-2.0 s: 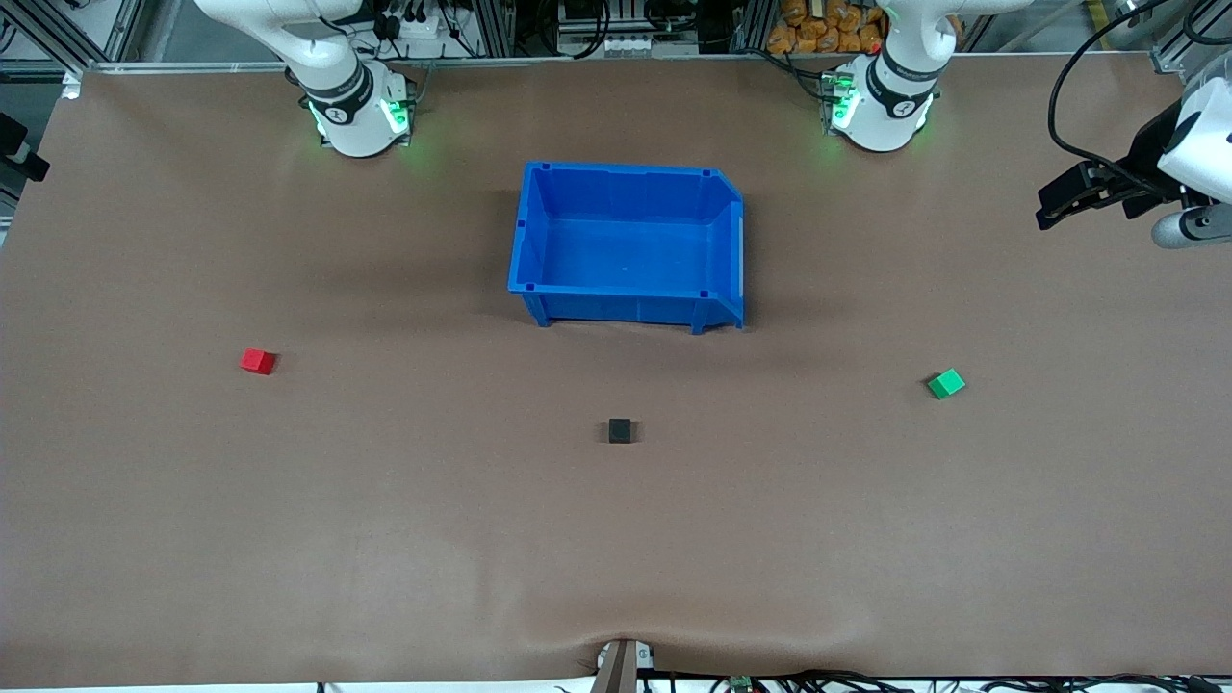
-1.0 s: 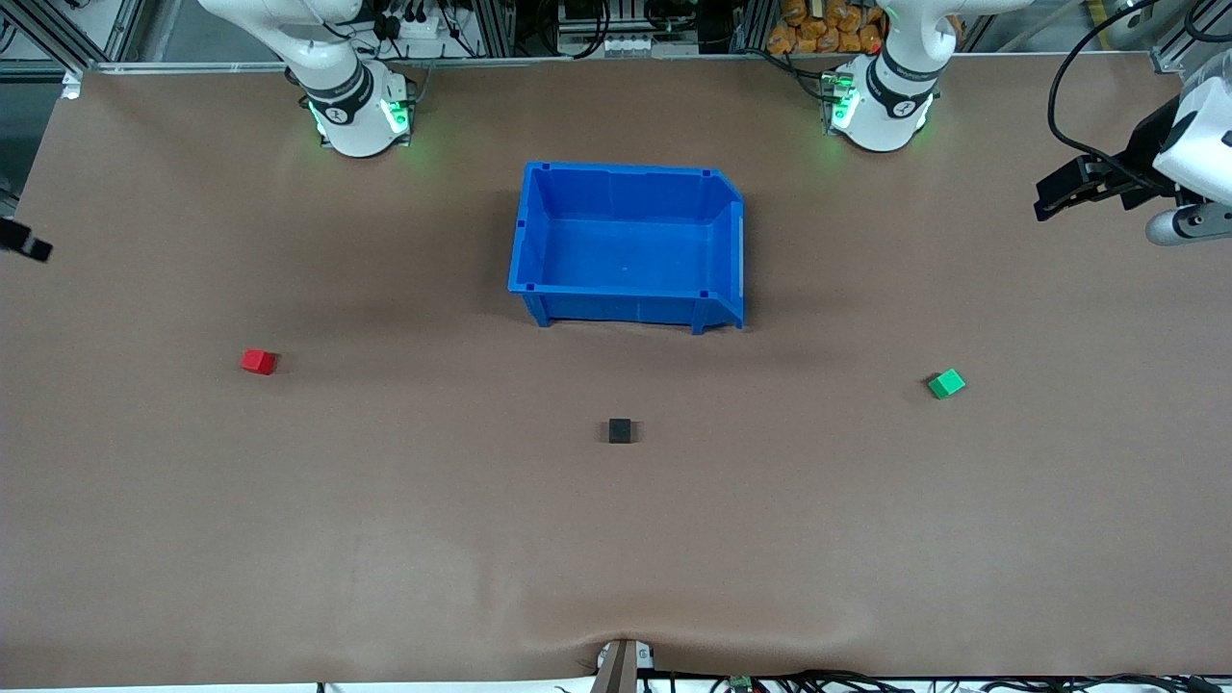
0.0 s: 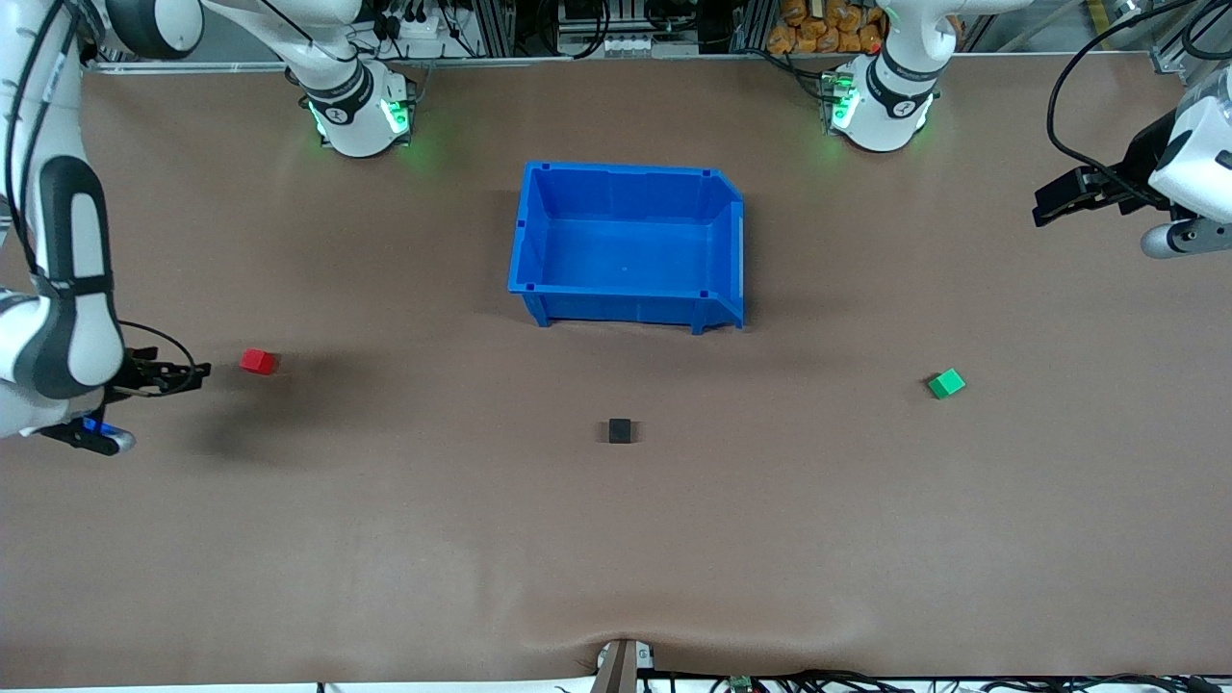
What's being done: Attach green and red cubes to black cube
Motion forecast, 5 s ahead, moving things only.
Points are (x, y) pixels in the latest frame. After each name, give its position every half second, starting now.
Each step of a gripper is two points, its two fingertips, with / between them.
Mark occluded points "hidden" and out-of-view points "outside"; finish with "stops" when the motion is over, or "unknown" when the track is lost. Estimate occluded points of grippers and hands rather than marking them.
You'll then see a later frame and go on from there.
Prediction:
red cube: (258, 362) (258, 362) (258, 362) (309, 397) (369, 438) (445, 450) (527, 449) (578, 439) (593, 431) stops
robot's left gripper: (1043, 223)/(1123, 210) (1041, 231)/(1119, 217) (1030, 249)/(1105, 237) (1000, 282)/(1071, 271) (969, 311)/(1033, 301) (958, 332)/(1016, 320) (967, 347)/(1020, 332) (965, 364)/(1014, 347) (947, 386)/(990, 361) (944, 395)/(985, 369) (941, 398)/(980, 369)
robot's right gripper: (149, 351)/(199, 366) (198, 366)/(243, 380) (239, 357)/(258, 363) (250, 379)/(265, 392) (355, 427)/(359, 449) (454, 464)/(449, 487) (540, 451)/(534, 473) (579, 426)/(575, 448) (592, 420)/(588, 442) (588, 418)/(580, 458) (512, 443)/(503, 498)

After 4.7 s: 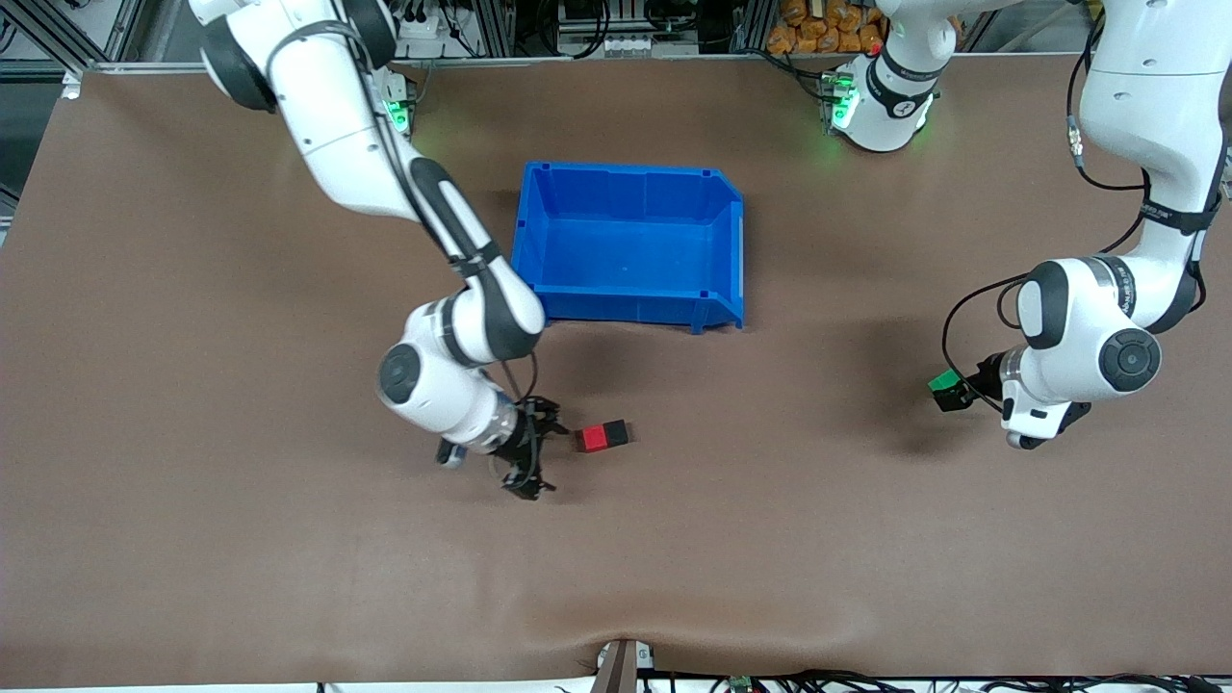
green cube: (945, 383) (945, 383) (945, 383) (945, 383) (945, 383) (934, 387) (849, 404) (763, 421) (681, 430) (659, 434) (649, 429)
robot's left gripper: (942, 397)/(983, 370) (940, 399)/(979, 370) (940, 400)/(978, 371) (943, 395)/(967, 377) (946, 393)/(962, 381) (946, 396)/(962, 383) (892, 422)/(902, 404) (765, 432)/(768, 410) (681, 437)/(680, 415) (664, 441)/(661, 420) (654, 435)/(651, 414)
robot's right gripper: (559, 434)/(547, 487) (459, 447)/(453, 504) (272, 396)/(285, 459) (43, 287)/(90, 328) outside/(20, 165) outside/(8, 154) outside/(41, 164) (1, 162)/(86, 171) outside/(73, 168) stops

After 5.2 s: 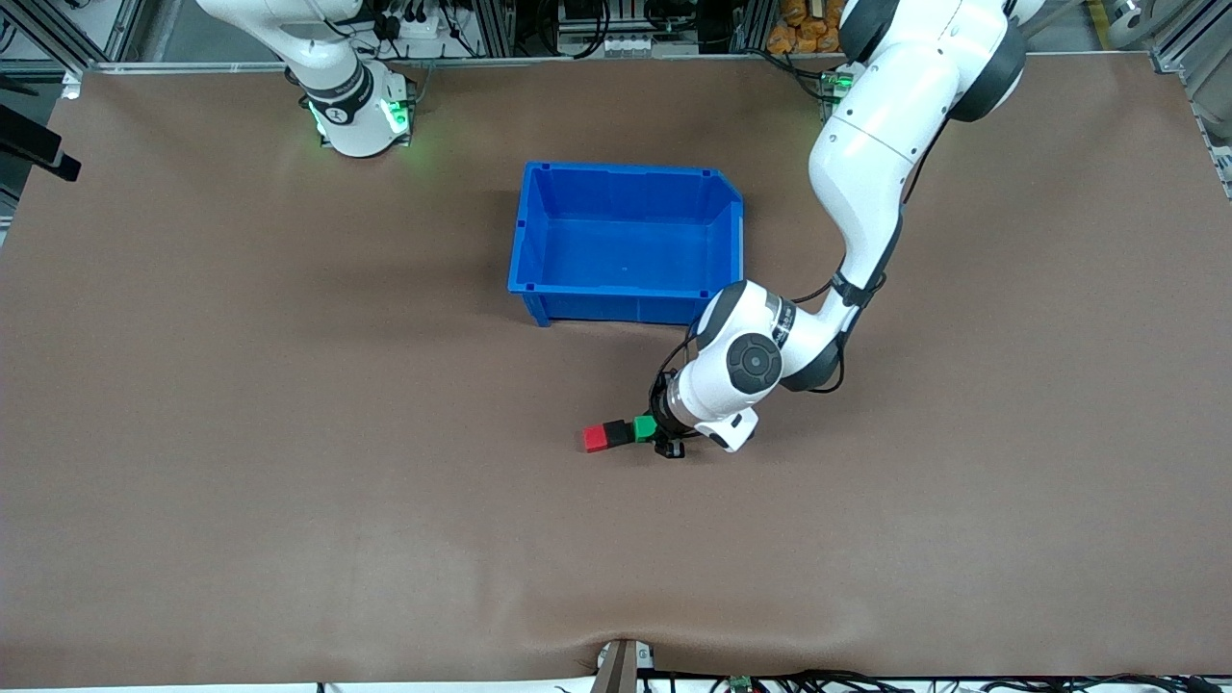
robot's left gripper: (650, 434)/(647, 413) (644, 437)/(641, 416) (643, 430)/(642, 409) (644, 420)/(644, 399) (646, 428)/(646, 392) (671, 435)/(680, 382) (748, 412)/(784, 364) (860, 368)/(921, 337) (963, 322)/(1037, 304) (1038, 274)/(1121, 261) (1034, 223)/(1113, 214)

